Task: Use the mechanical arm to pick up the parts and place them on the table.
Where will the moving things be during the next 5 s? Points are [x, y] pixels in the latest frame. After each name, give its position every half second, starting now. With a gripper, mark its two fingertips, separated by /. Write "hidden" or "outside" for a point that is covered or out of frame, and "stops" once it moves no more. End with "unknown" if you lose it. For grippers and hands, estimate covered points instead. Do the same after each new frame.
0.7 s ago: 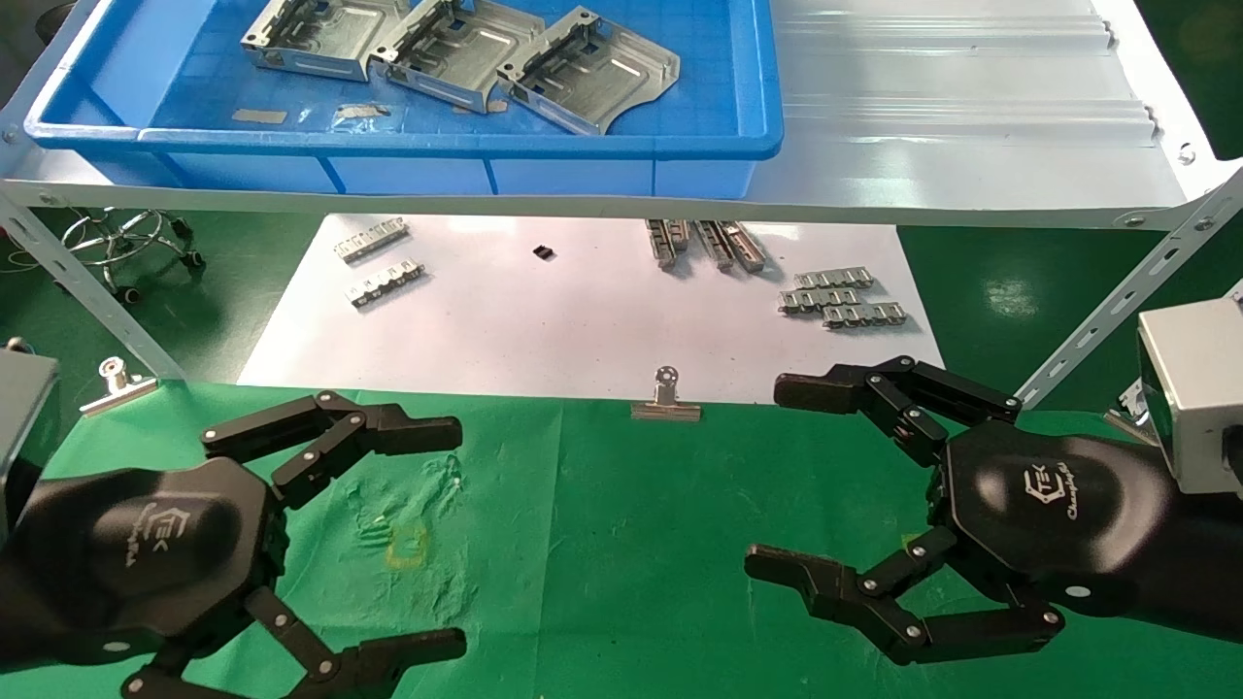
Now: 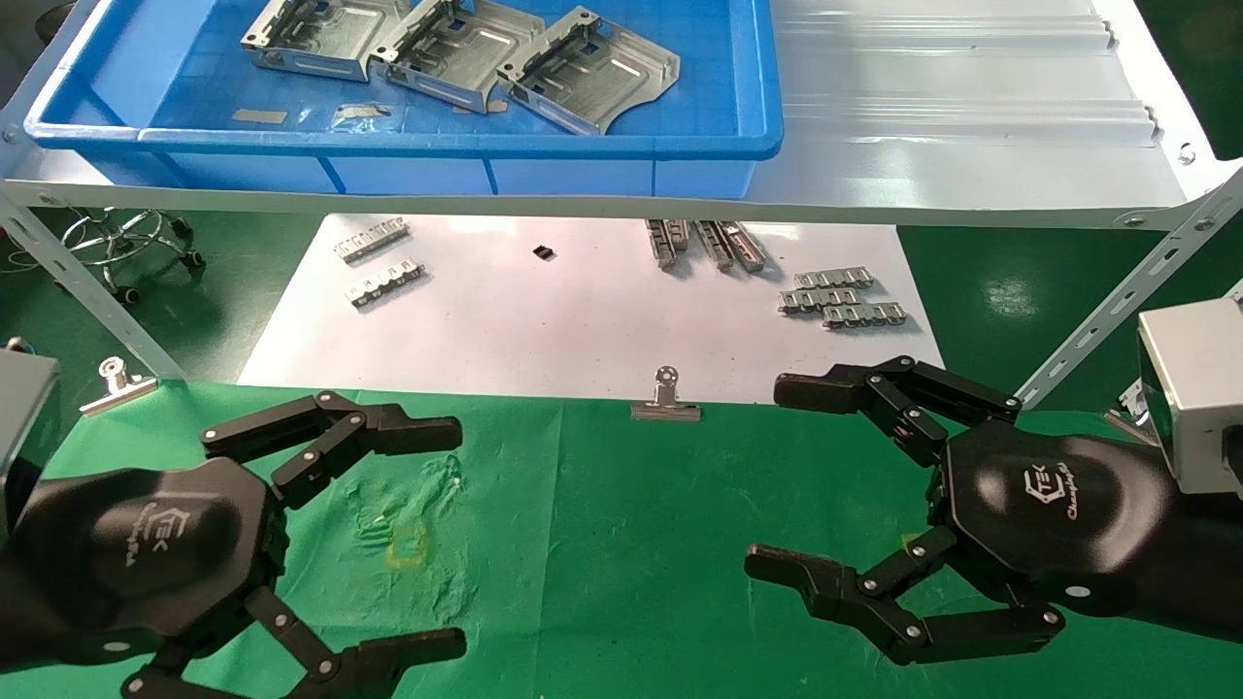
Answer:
silver metal bracket: [326, 31] [326, 31] [326, 31] [326, 31] [326, 31] [326, 31] [326, 31] [315, 30] hidden [390, 52] [398, 295]
robot's left gripper: [418, 640]/[423, 469] [456, 371]/[425, 262] [445, 92]/[382, 35] [371, 18]/outside [329, 22]/outside [325, 37]/[257, 6] [307, 43]/[271, 26] [276, 18]/[263, 12] outside outside [364, 248]/[360, 231]
robot's right gripper: [698, 561]/[721, 398] [692, 550]/[713, 404] [679, 517]/[695, 425] [676, 483]/[681, 452] [676, 471]/[678, 463] stops

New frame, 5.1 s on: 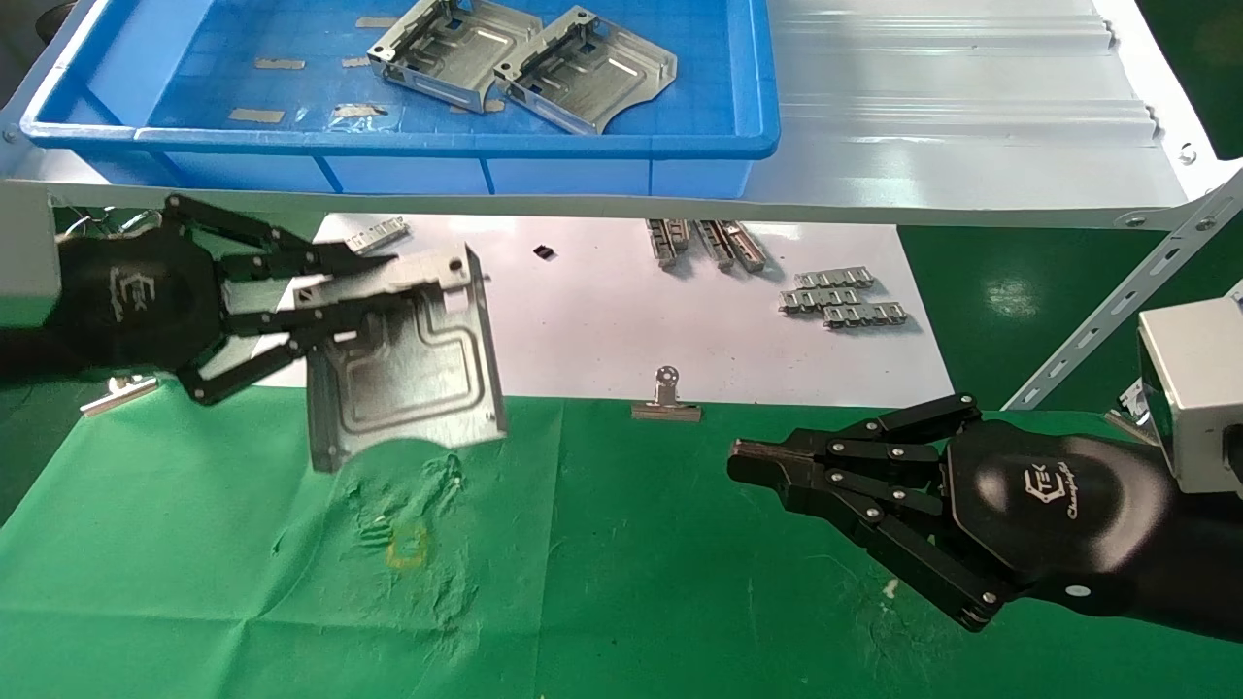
silver metal bracket: [400, 355] [403, 497] [403, 598] [394, 566] [393, 555] stops
robot's left gripper: [374, 315]/[371, 299] [392, 549]/[394, 534] [399, 553]/[402, 541] [394, 528]/[396, 518] [393, 520]/[396, 498] [406, 526]/[405, 467] [422, 530]/[416, 435] [429, 539]/[420, 424] [425, 584]/[422, 442] [414, 672]/[424, 490] [415, 666]/[424, 486]
robot's right gripper: [676, 471]/[678, 463] [676, 471]/[678, 463] [676, 471]/[678, 463] [676, 471]/[678, 463] [676, 471]/[678, 463] [676, 471]/[678, 463] [676, 482]/[681, 452] [679, 516]/[694, 425] [693, 551]/[714, 404] [699, 561]/[721, 398] [699, 561]/[721, 398]

